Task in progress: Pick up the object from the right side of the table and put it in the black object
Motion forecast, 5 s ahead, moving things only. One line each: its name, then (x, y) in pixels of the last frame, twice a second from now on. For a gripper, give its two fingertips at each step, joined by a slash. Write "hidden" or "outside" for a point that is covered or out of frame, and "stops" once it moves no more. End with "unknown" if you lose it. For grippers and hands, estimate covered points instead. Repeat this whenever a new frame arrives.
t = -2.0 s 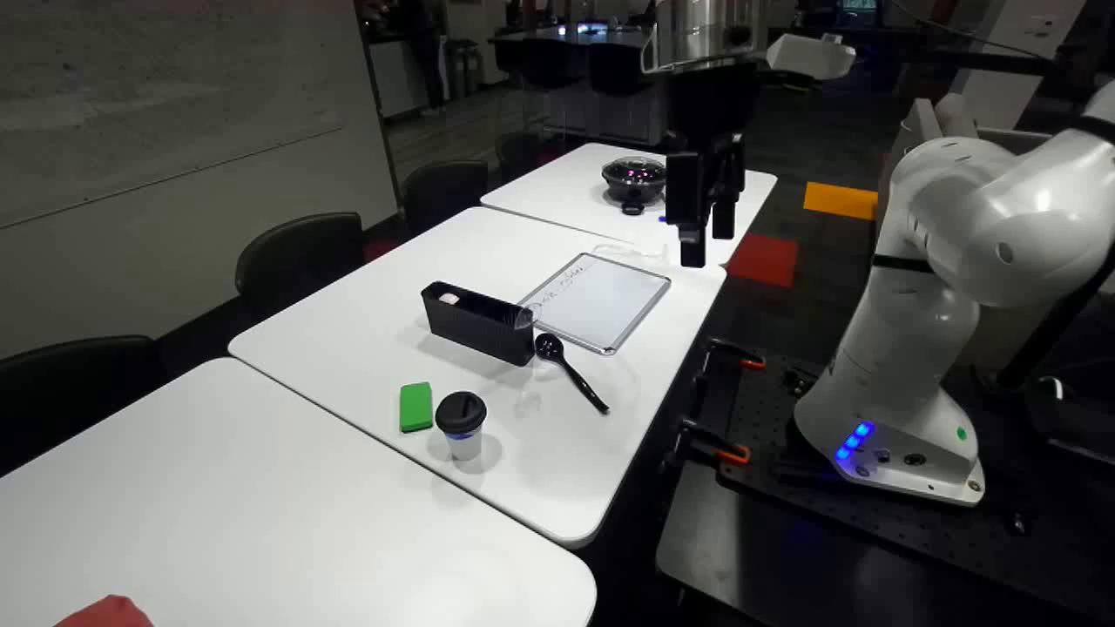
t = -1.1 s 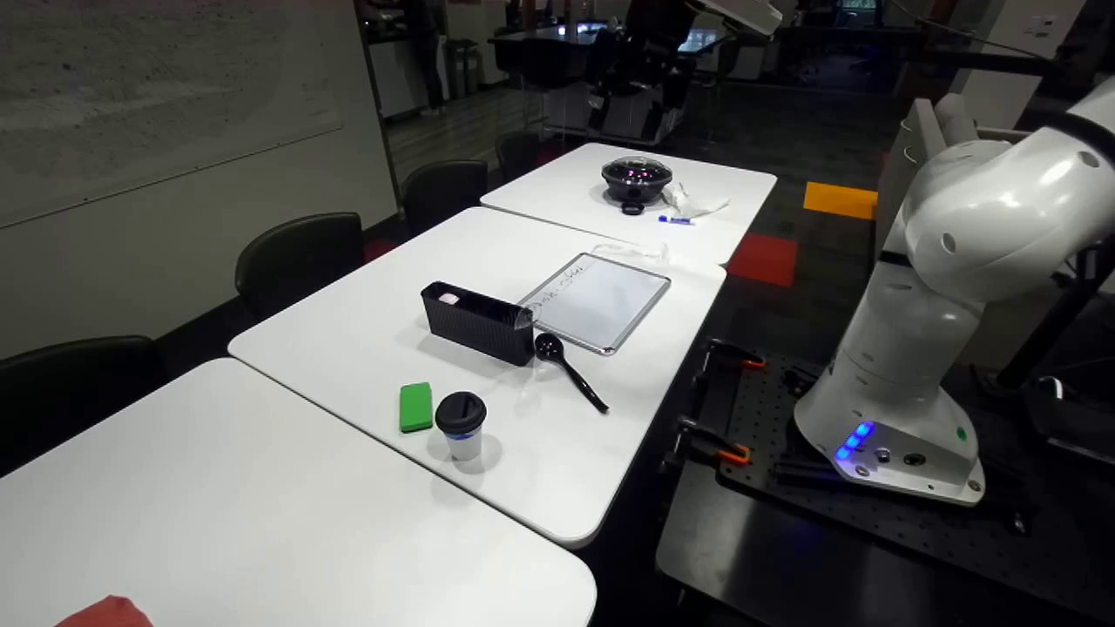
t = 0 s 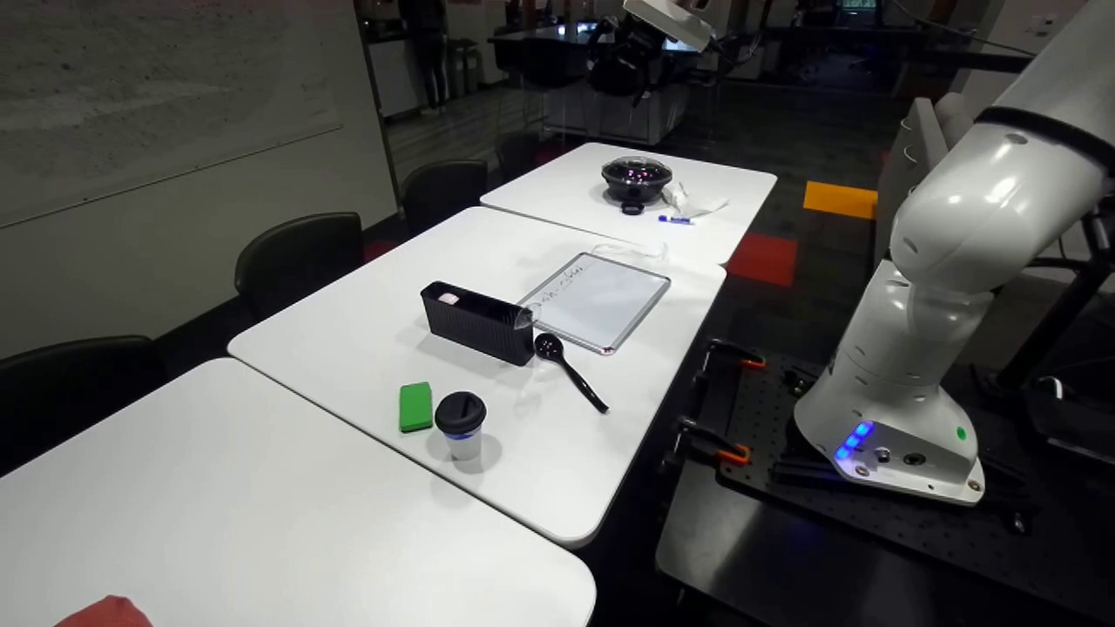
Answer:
gripper: (631, 105)/(589, 83) (623, 146)/(591, 123) (634, 170)/(608, 149) (630, 176)/(608, 154) (628, 191)/(619, 169) (637, 213)/(640, 194) (637, 216)/(640, 198) (639, 232)/(642, 214) (637, 238)/(642, 223) (633, 247)/(637, 231) (630, 253)/(634, 236)

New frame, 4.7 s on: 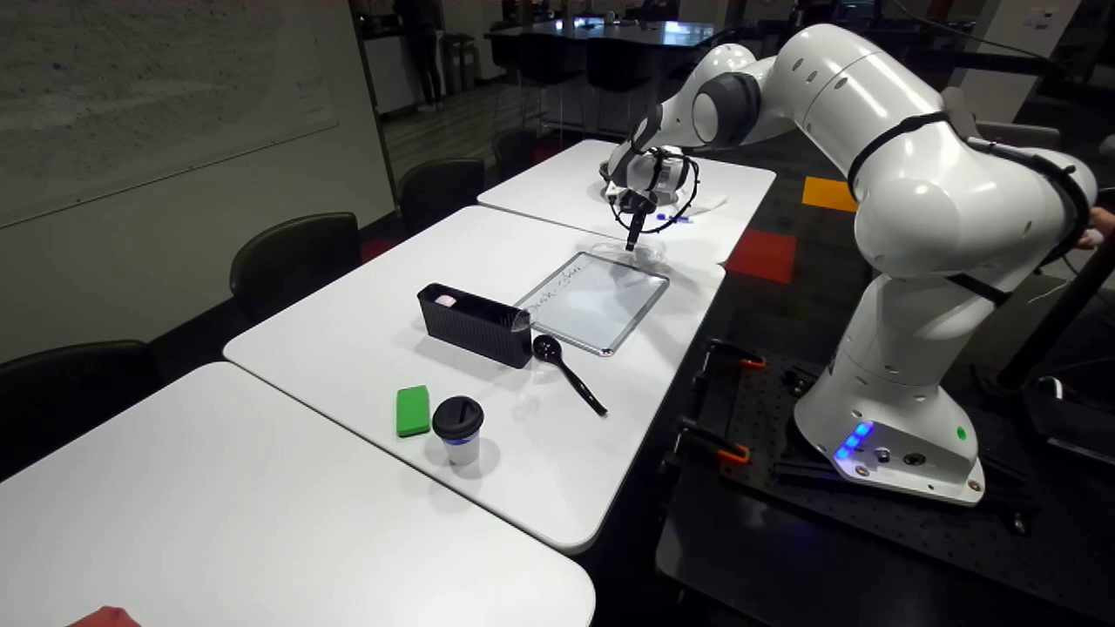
clear plastic utensil: (631, 253) (631, 253) (626, 243) (621, 230) (613, 213) (588, 188) (571, 191) (559, 187) (550, 178) hidden hidden
gripper: (631, 249)/(636, 233) (630, 256)/(634, 240) (629, 256)/(631, 246) (630, 250)/(631, 247) (616, 216)/(616, 213) (596, 187)/(594, 182) (578, 187)/(575, 182) (582, 188)/(578, 183) (568, 165)/(562, 161) (526, 151)/(519, 148) (488, 176)/(480, 175)

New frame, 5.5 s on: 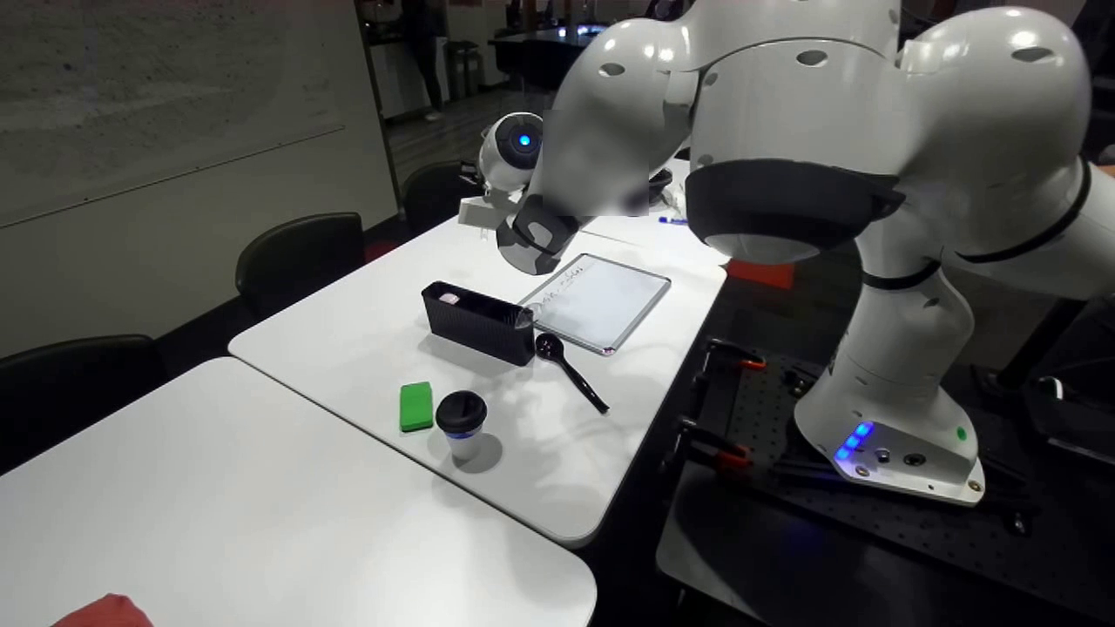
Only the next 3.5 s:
gripper: (494, 181)/(486, 179) (488, 217)/(480, 216) (487, 237)/(479, 237) (480, 257)/(472, 257) (480, 270)/(472, 270) (482, 270)/(457, 269) (473, 249)/(428, 245) (462, 212)/(413, 204)

